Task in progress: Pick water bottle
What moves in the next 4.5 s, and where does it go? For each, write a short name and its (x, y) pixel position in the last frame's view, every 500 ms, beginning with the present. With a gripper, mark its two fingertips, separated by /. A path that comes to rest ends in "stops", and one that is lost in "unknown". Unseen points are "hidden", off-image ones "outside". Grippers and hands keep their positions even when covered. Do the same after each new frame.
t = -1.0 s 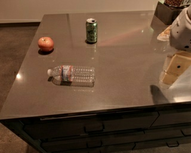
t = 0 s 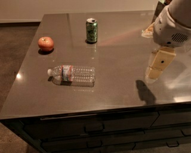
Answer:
clear plastic water bottle: (72, 74) (72, 74) (72, 74) (72, 74) (72, 74) (72, 74) (72, 71) (74, 65) (79, 56) (84, 47)
robot gripper: (150, 81)/(143, 35) (131, 77)/(122, 34) (110, 77)/(98, 37) (97, 81)/(86, 45) (87, 86)/(77, 53) (82, 87)/(75, 58) (80, 81)/(76, 62) (81, 73)/(80, 61) (86, 64)/(84, 52) (90, 56)/(89, 43)

